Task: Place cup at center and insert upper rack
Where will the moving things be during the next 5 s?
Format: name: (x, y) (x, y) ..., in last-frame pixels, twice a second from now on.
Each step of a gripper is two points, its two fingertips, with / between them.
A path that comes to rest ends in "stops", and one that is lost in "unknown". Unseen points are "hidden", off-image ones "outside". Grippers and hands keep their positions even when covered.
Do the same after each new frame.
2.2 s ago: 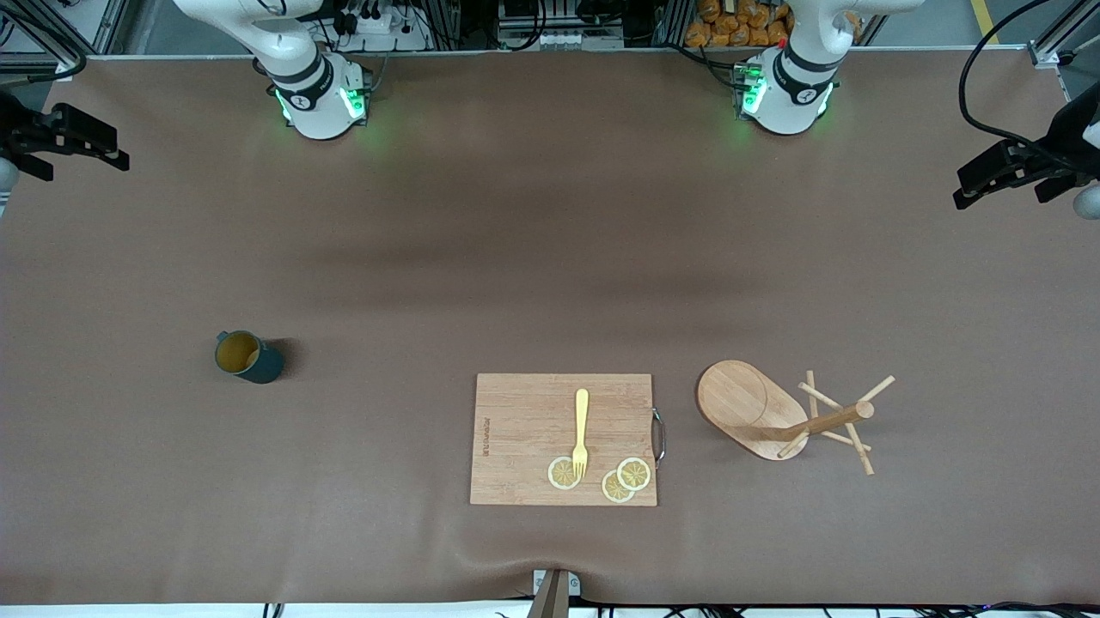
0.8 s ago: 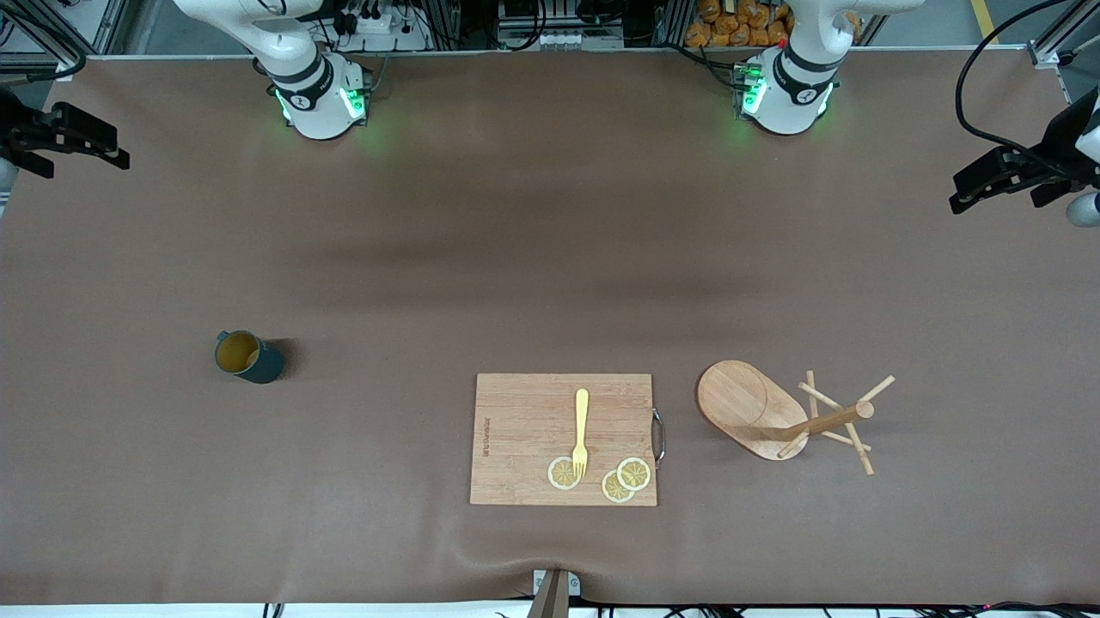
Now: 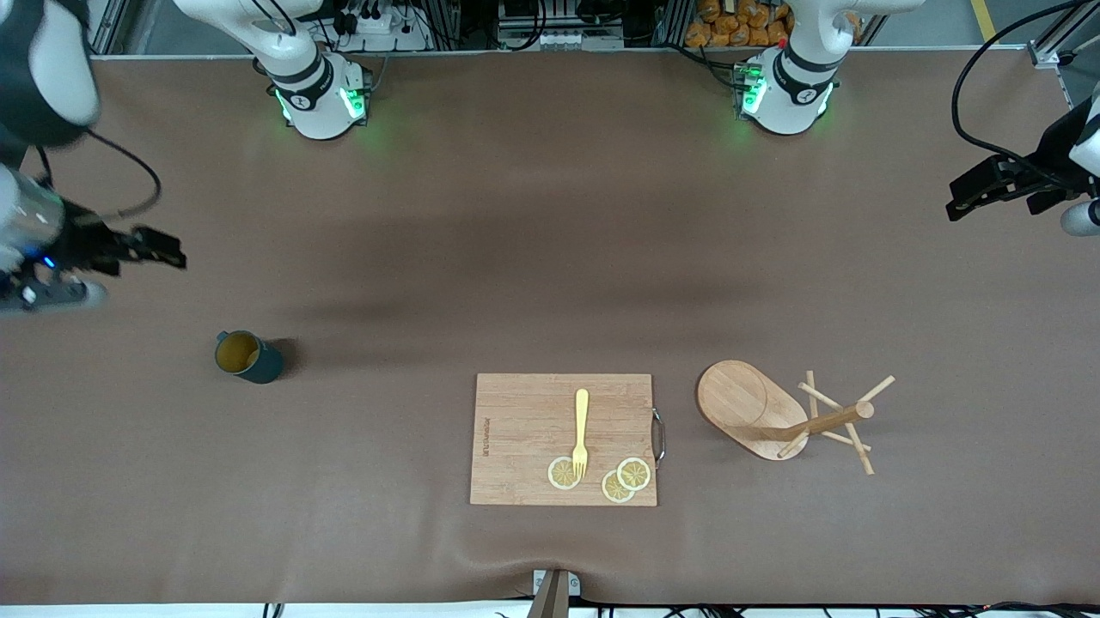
dark teal mug: (249, 357) (249, 357) (249, 357) (249, 357) (249, 357) (254, 354) (264, 356) (306, 350) (411, 319) (501, 286) (550, 253)
robot's right gripper: (120, 269)/(181, 262) (182, 336)/(235, 330) (205, 352)/(255, 346) (227, 359)/(275, 354) (235, 355)/(279, 350) (263, 347)/(275, 346) (273, 348)/(276, 348) (303, 351)/(305, 351) (416, 313)/(418, 313) (513, 260)/(515, 259) (562, 232)/(564, 230)

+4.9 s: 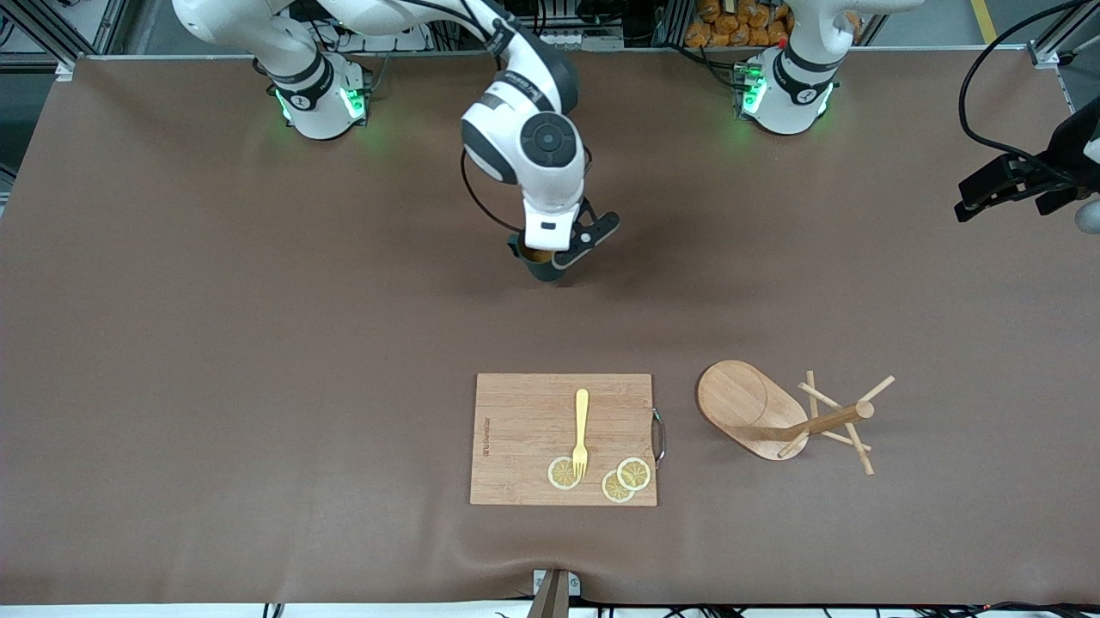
dark teal mug: (545, 259) (566, 231) (567, 221) stops
robot's left gripper: (961, 216)/(1036, 209) (960, 216)/(1035, 209) (957, 216)/(1032, 210) (955, 216)/(1030, 210) (955, 216)/(1029, 210) (945, 216)/(1018, 208) (886, 179)/(959, 166) (765, 153)/(830, 128) (677, 128)/(738, 99) (601, 115)/(651, 86) (571, 131)/(613, 101)
robot's right gripper: (556, 236)/(558, 235) (578, 213)/(581, 213) (580, 210)/(583, 210) (584, 214)/(586, 214) (578, 218)/(601, 214) (579, 216)/(618, 208) (540, 210)/(590, 195) (373, 213)/(437, 202) (150, 232)/(224, 225) (55, 235)/(129, 232) (48, 237)/(122, 235)

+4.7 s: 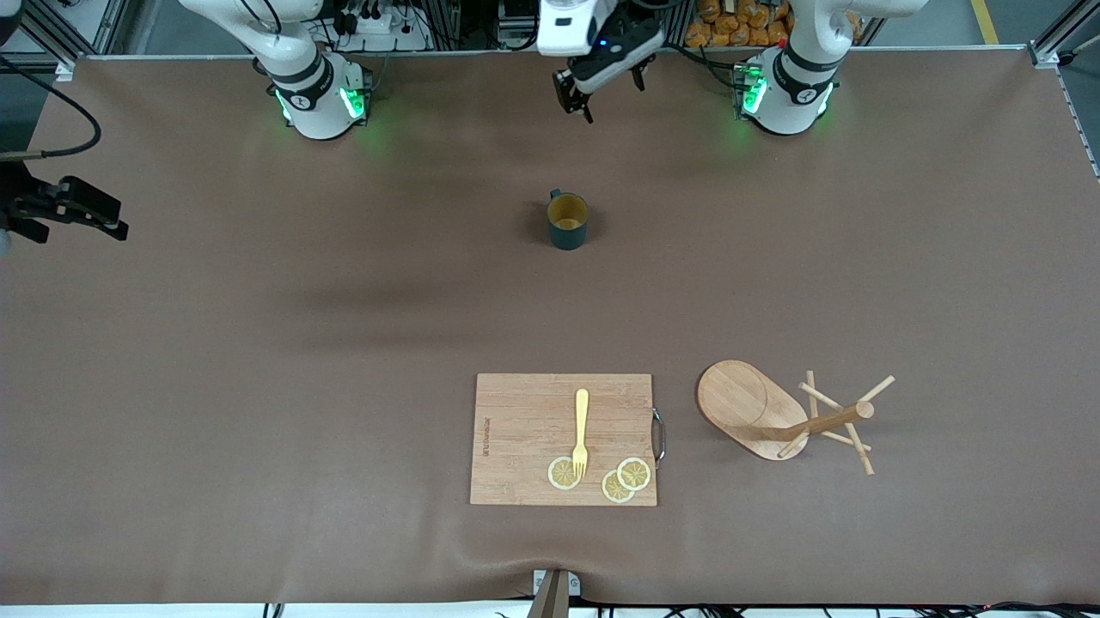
robot's left gripper: (589, 119)/(635, 89) (559, 151)/(595, 121) (546, 157)/(579, 130) (547, 167)/(579, 144) (542, 183)/(576, 163) (550, 198)/(586, 179) (551, 207)/(585, 191) (556, 210)/(585, 197) (564, 214)/(579, 207) (561, 215)/(569, 211) (549, 215)/(557, 211)
robot's right gripper: (49, 236)/(122, 234) (55, 236)/(129, 234) (75, 235)/(143, 232) (61, 234)/(128, 233) (68, 230)/(134, 228) (75, 230)/(139, 227) (74, 230)/(138, 227) (64, 229)/(130, 228) stops

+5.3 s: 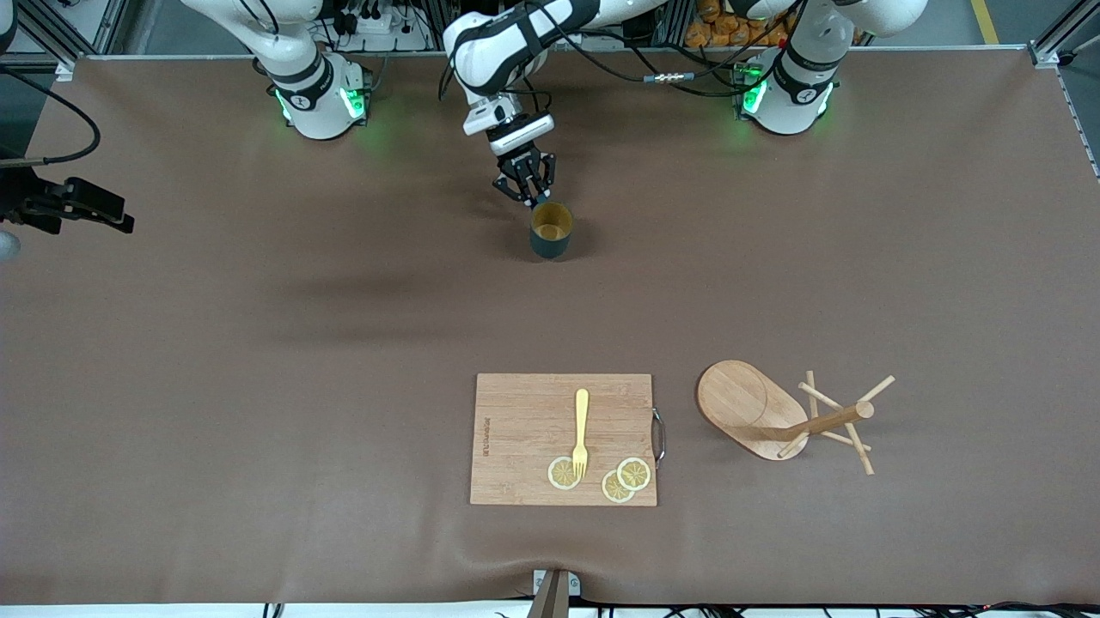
dark teal mug: (550, 230) (545, 236) (543, 240) (565, 271) (587, 302) (625, 331) (663, 351) (715, 367) (750, 373) (772, 374) (788, 374)
robot's left gripper: (538, 214)/(546, 210) (527, 220)/(535, 215) (522, 225)/(530, 218) (532, 245)/(538, 238) (563, 282)/(569, 273) (605, 314)/(610, 303) (652, 336)/(655, 324) (715, 354)/(716, 340) (761, 361)/(761, 347) (795, 363)/(796, 350) (804, 365)/(804, 352)

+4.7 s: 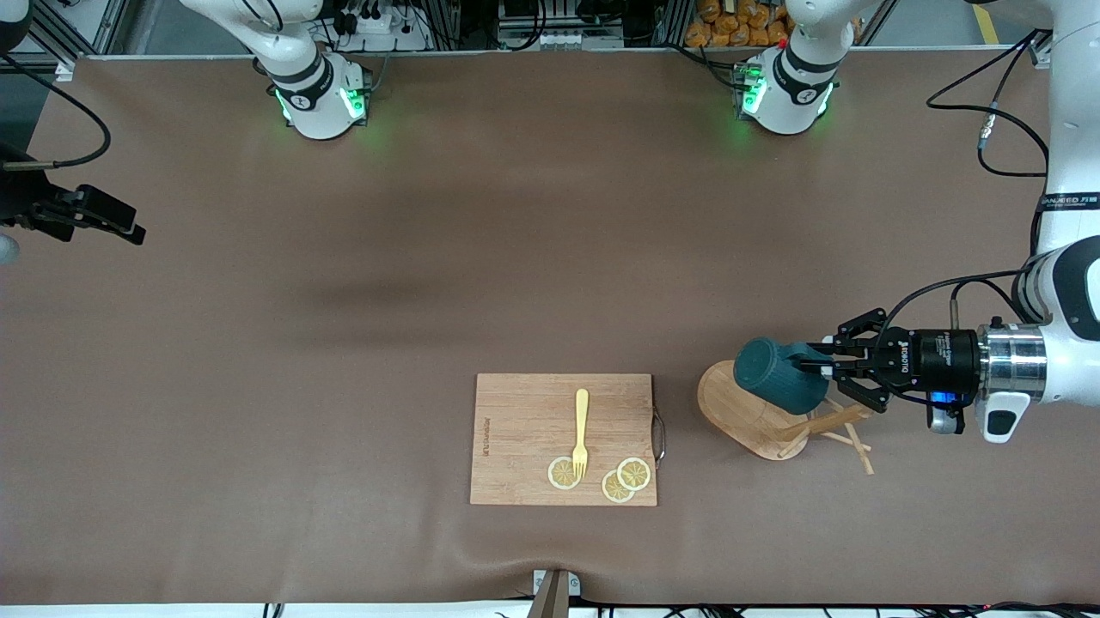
dark teal mug: (782, 374) (792, 374) (794, 377) (796, 379) (797, 381) (800, 384) (801, 387) stops
robot's left gripper: (801, 364)/(802, 351) (814, 364)/(814, 351) (815, 367)/(815, 355) (819, 372)/(819, 360) (817, 373)/(817, 360) (819, 375)/(819, 362) (821, 378)/(821, 366) (820, 381)/(820, 368) (818, 385)/(818, 368) (827, 405)/(824, 354) (838, 408)/(834, 349)

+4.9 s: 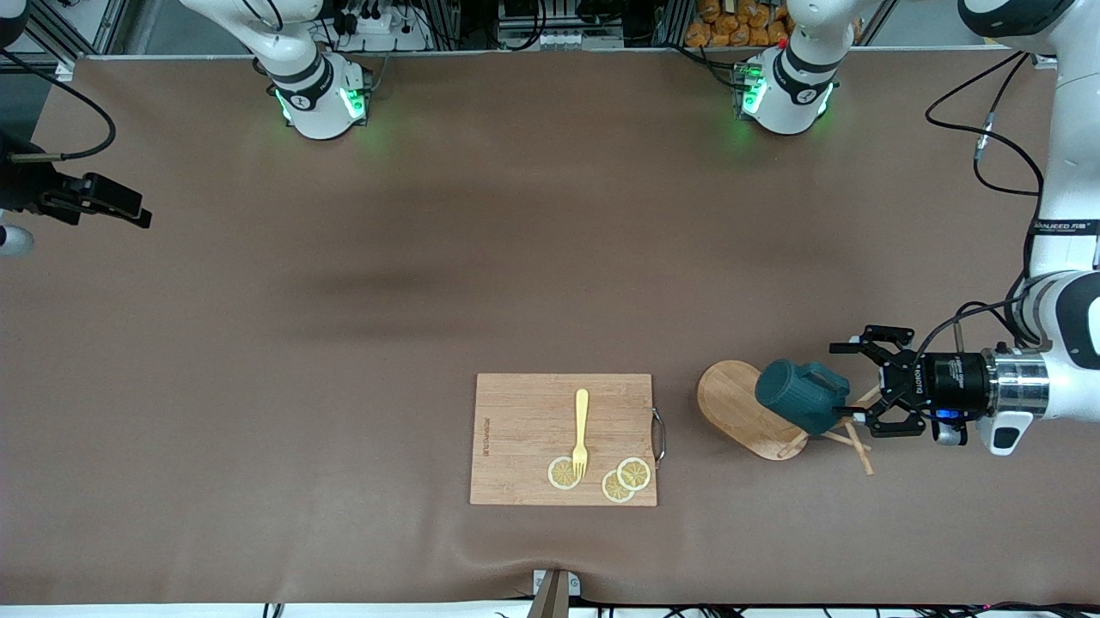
robot's left gripper: (834, 409)/(831, 351) (869, 395)/(863, 334) (900, 364)/(890, 301) (903, 328)/(899, 269) (898, 301)/(915, 256) (881, 269)/(938, 244) (896, 245)/(972, 228) (901, 243)/(973, 225) (905, 224)/(972, 209) (909, 211)/(979, 201) (916, 212)/(986, 203)
robot's right gripper: (81, 218)/(146, 221) (72, 218)/(139, 220) (70, 217)/(137, 220) (69, 217)/(136, 220) (63, 217)/(132, 220) (58, 216)/(127, 219) (59, 213)/(130, 215) (55, 203)/(127, 204) stops

